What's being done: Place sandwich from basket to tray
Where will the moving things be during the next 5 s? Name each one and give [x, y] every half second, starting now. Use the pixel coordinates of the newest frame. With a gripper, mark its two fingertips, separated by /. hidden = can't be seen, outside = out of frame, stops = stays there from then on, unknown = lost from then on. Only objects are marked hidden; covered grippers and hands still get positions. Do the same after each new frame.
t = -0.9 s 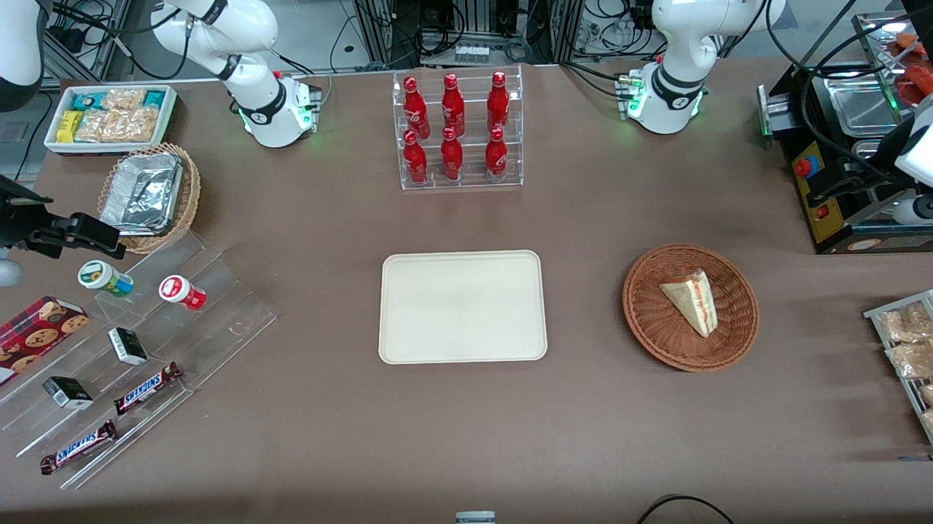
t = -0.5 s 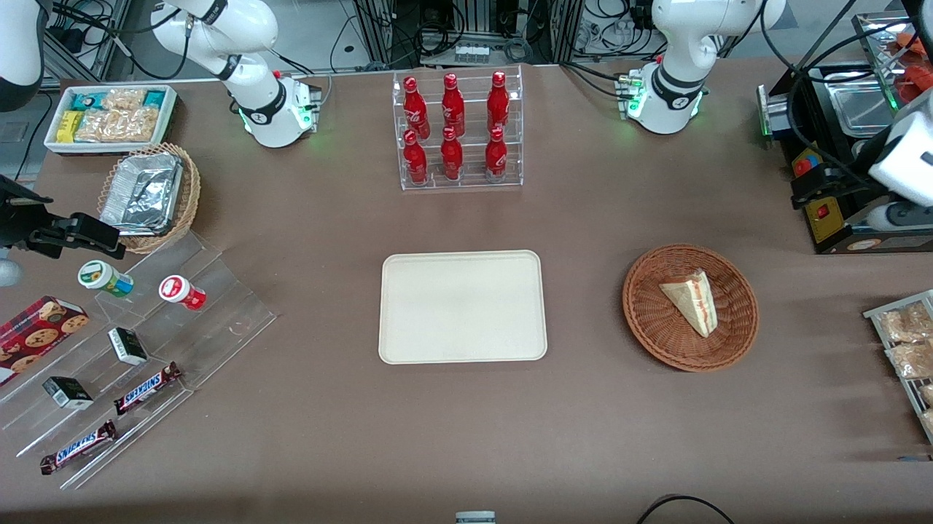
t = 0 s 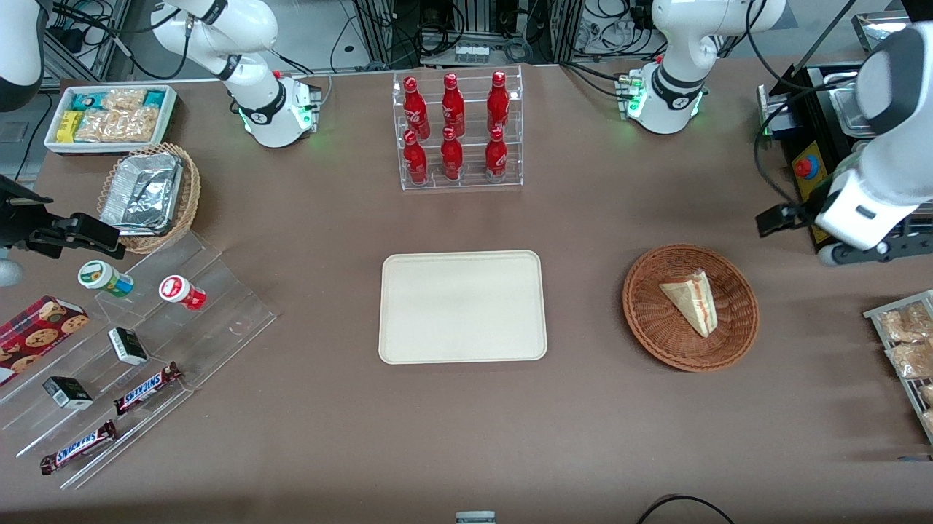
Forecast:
triangular sandwich: [692, 301] [692, 301] [692, 301] [692, 301] [692, 301] [692, 301] [692, 305] [659, 306] [581, 305] [543, 306] [513, 307]
gripper: [761, 233]/[815, 225] [726, 265]/[770, 249] [699, 278]/[738, 262] [690, 289]/[726, 272] [684, 300]/[717, 281] [689, 298]/[701, 291] [690, 297]/[696, 293] [667, 296]/[673, 295] [578, 288]/[585, 288] [516, 293]/[522, 293] [497, 299]/[504, 299]

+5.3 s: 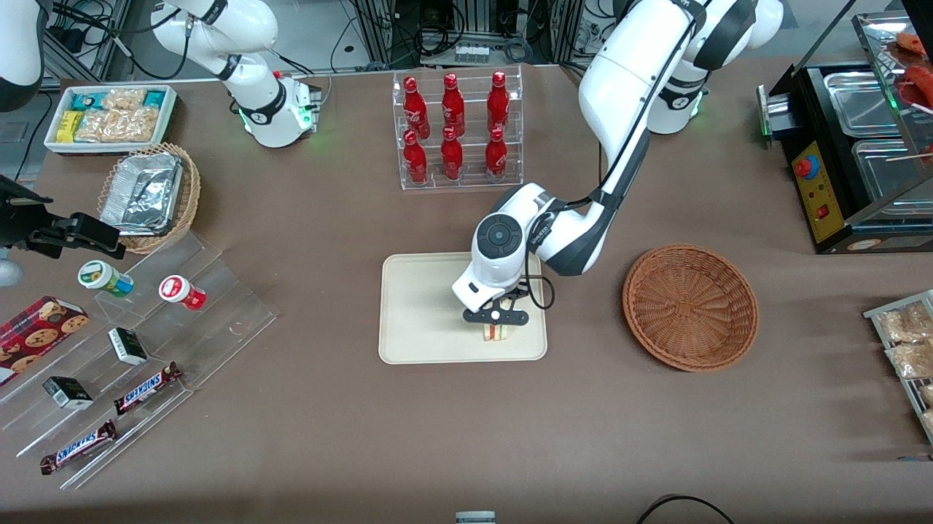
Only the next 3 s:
gripper: [494, 299]/[500, 300] [478, 299]/[509, 300] [472, 304]/[512, 305] [524, 326]/[569, 323] [618, 333]/[666, 327] [687, 292]/[740, 288] [760, 234]/[820, 227]

